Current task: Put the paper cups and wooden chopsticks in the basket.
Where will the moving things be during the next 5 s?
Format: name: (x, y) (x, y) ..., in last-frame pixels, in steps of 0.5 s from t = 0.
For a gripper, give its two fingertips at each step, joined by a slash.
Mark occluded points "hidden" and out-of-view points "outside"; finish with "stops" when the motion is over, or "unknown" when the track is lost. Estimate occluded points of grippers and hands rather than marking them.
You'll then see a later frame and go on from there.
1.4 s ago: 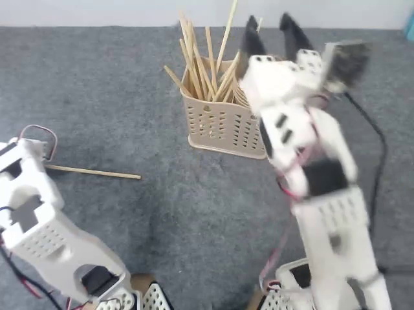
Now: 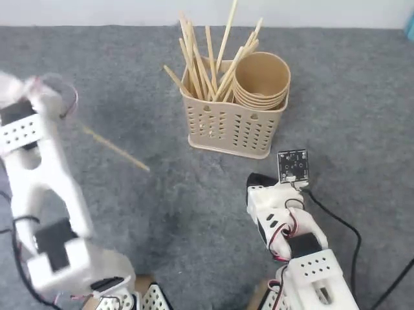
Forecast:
wooden chopstick: (92, 134) (124, 52) (175, 16) (182, 48) (189, 74) (195, 94) stops
left gripper: (43, 106)/(47, 101) (89, 24)/(93, 21) (146, 0)/(151, 0) (153, 0)/(169, 0) (147, 0)/(186, 0) (130, 13)/(178, 13) (83, 77)/(90, 76) (100, 134)/(106, 132) (114, 165)/(119, 164) (107, 197)/(112, 196) (113, 202)/(118, 202)
right gripper: (249, 178)/(253, 173) (249, 178)/(253, 174) (248, 180)/(252, 175) (248, 179)/(252, 174) (247, 177)/(251, 173) (254, 173)/(258, 169) (284, 167)/(289, 162) (281, 192)/(285, 187) (277, 209)/(282, 205) (276, 216)/(280, 212) (276, 216)/(280, 212)

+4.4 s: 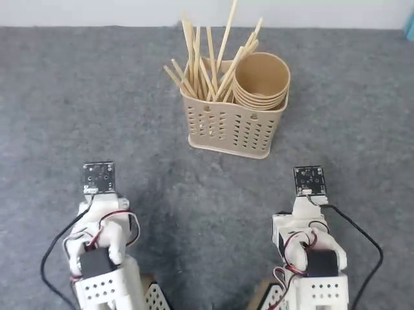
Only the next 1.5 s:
left gripper: (107, 196)/(112, 195) (108, 203)/(113, 202) (133, 199)/(138, 199) (133, 199)/(138, 199)

